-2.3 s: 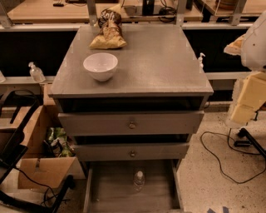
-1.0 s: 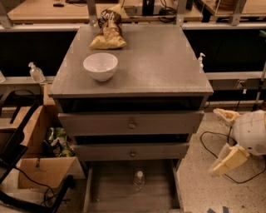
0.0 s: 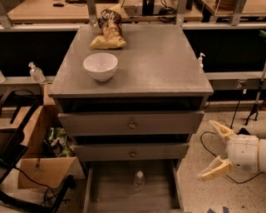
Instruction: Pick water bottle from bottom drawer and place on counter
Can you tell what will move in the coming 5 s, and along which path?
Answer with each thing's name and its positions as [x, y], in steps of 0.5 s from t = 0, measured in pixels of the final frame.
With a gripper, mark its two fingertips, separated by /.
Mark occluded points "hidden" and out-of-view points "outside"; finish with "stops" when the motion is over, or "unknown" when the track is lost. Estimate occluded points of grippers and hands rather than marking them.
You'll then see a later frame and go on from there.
robot gripper: [209, 121]/[198, 178] [193, 131]/[182, 184] [179, 141]/[170, 190] [175, 153]/[168, 197] [172, 158]/[167, 201] [165, 159]/[160, 200] [158, 163]/[154, 201] [155, 164]/[151, 200] [149, 165]/[146, 200] [141, 167]/[138, 197] [137, 170]/[134, 193]

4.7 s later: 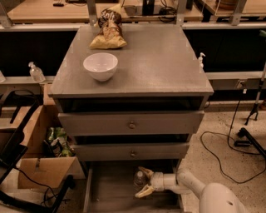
clear plastic water bottle: [139, 181] [137, 182] [136, 183] [141, 176] [146, 169] [150, 162] [150, 154] [144, 160] [145, 156] [155, 141] [175, 108]
robot gripper: [139, 168]/[136, 196] [136, 171]/[134, 192] [134, 175]/[132, 188] [140, 168]/[136, 180] [146, 160]/[141, 173] [149, 152]/[143, 164] [149, 142]/[141, 155] [143, 148]/[135, 163] [145, 142]/[135, 158] [156, 127]/[144, 142] [177, 94]/[161, 108]

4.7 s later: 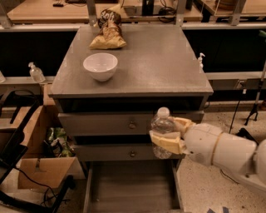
clear plastic water bottle: [163, 134] [180, 95] [184, 63] [181, 43] [180, 37] [173, 25] [170, 18] [170, 16] [170, 25] [170, 34] [170, 37]
robot gripper: [164, 119]/[150, 134] [183, 81]/[167, 95] [187, 51]/[170, 64] [184, 31]/[167, 43] [183, 26]/[166, 36] [175, 13]/[162, 22] [171, 6]/[160, 13] [171, 5]/[160, 12] [171, 15]/[161, 22] [171, 25]/[161, 31] [170, 29]/[161, 35]

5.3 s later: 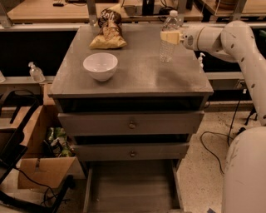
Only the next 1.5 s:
robot gripper: [170, 30]/[161, 35] [170, 29]/[160, 35] [169, 27]/[156, 38] [168, 24]/[153, 41]

